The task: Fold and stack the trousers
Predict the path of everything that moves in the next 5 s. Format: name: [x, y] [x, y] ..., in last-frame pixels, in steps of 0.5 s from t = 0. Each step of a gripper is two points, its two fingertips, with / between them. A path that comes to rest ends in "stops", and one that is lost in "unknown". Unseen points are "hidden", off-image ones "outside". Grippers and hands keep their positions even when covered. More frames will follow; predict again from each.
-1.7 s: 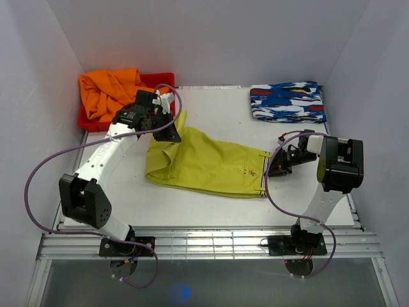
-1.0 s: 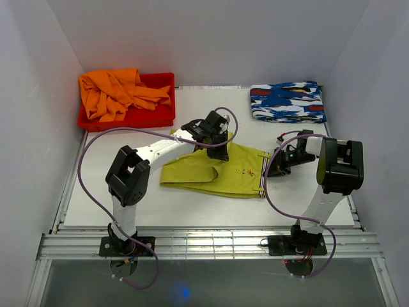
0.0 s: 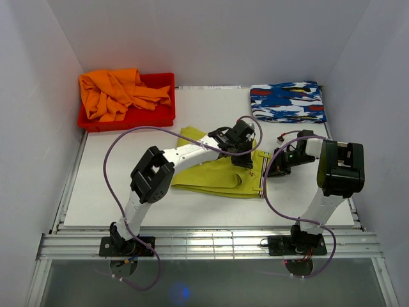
yellow-green trousers: [220, 166] [221, 166] [223, 166] [224, 166] [224, 165] [224, 165] [224, 165] [224, 165] [225, 165] [228, 166] [234, 163]
robot's left gripper: [252, 168]/[252, 168] [257, 168]/[257, 168] [265, 171]/[265, 171] [265, 172]/[265, 172] [253, 169]/[265, 166] [205, 128]/[222, 124] [172, 128]/[185, 127] [179, 124]/[185, 126] [178, 124]/[184, 125] [178, 132]/[182, 133] [184, 134]/[185, 137]
robot's right gripper: [263, 176]/[263, 176] [264, 176]/[264, 176] [264, 176]/[264, 176] [264, 176]/[264, 176] [266, 172]/[270, 173] [277, 152]/[293, 149] [218, 167]/[220, 160] [190, 179]/[191, 171] [182, 189]/[182, 177] [197, 189]/[197, 189] [210, 195]/[210, 195]

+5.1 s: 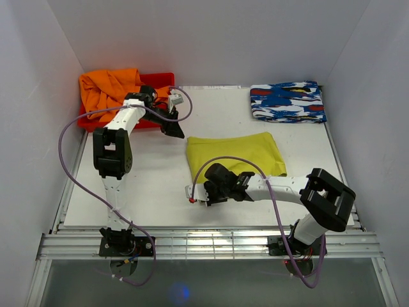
yellow-green trousers: [235, 163] [236, 163] [236, 163] [236, 164] [236, 164] [237, 164] [237, 164] [236, 163] [232, 161] [228, 158] [228, 158]
robot's left gripper: [184, 134]/[185, 137] [197, 142]/[198, 148] [194, 147]/[195, 152] [190, 148]/[190, 149] [186, 147]/[186, 149] [187, 151]/[187, 155] [189, 156]/[189, 156] [185, 149]/[185, 149] [183, 143]/[183, 143] [179, 145]/[179, 145] [181, 148]/[181, 148]
robot's right gripper: [210, 195]/[210, 195] [212, 196]/[212, 196] [213, 196]/[213, 196] [214, 198]/[214, 198] [215, 198]/[215, 198] [215, 198]/[215, 198] [215, 199]/[215, 199] [215, 199]/[215, 199] [214, 197]/[214, 197] [204, 194]/[204, 186] [193, 202]/[193, 196]

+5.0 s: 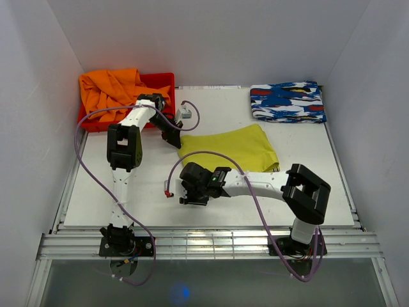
robot's left gripper: [181, 148]/[181, 148] [181, 147]/[181, 147] [181, 144]/[181, 144] [172, 126]/[177, 134] [186, 124]/[191, 126] [190, 173]/[191, 170] [175, 149]/[183, 150] [223, 158]/[227, 178] [243, 176]/[244, 195] [248, 182]/[248, 186] [244, 181]/[244, 184]
robot's right gripper: [194, 203]/[194, 197] [196, 196]/[196, 195] [197, 197]/[197, 197] [196, 192]/[200, 171] [236, 146]/[248, 136] [242, 174]/[247, 174] [252, 160]/[263, 159] [266, 173]/[279, 180] [269, 169]/[283, 177] [262, 177]/[273, 189] [259, 172]/[268, 185]

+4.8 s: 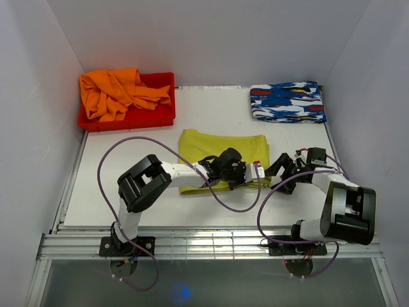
yellow-green trousers: [224, 162] [221, 161] [219, 159] [219, 160] [221, 161] [222, 161] [223, 161] [231, 150] [244, 132] [269, 93] [284, 89]
robot's left gripper: [247, 181]/[247, 185] [242, 180]/[243, 183] [240, 178]/[241, 181] [228, 165]/[235, 179] [159, 161]/[170, 158] [169, 183]/[180, 176] [183, 180]/[189, 177] [193, 161]/[193, 161] [208, 137]/[208, 137] [233, 92]/[233, 92] [252, 103]/[252, 103]
robot's right gripper: [261, 174]/[271, 187] [256, 170]/[263, 183] [253, 173]/[257, 184] [255, 179]/[256, 181] [259, 178]/[260, 180] [260, 177]/[261, 179] [260, 177]/[262, 179] [266, 163]/[268, 164] [278, 144]/[281, 144] [307, 99]/[311, 99] [325, 96]/[328, 96]

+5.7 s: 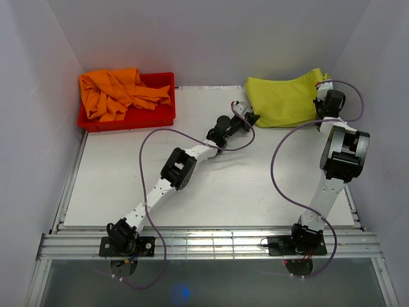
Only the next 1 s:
robot's left gripper: [258, 115]/[258, 115] [237, 107]/[249, 115] [186, 80]/[200, 82]
robot's right gripper: [327, 111]/[331, 110] [327, 112]/[348, 110] [323, 92]/[345, 90]

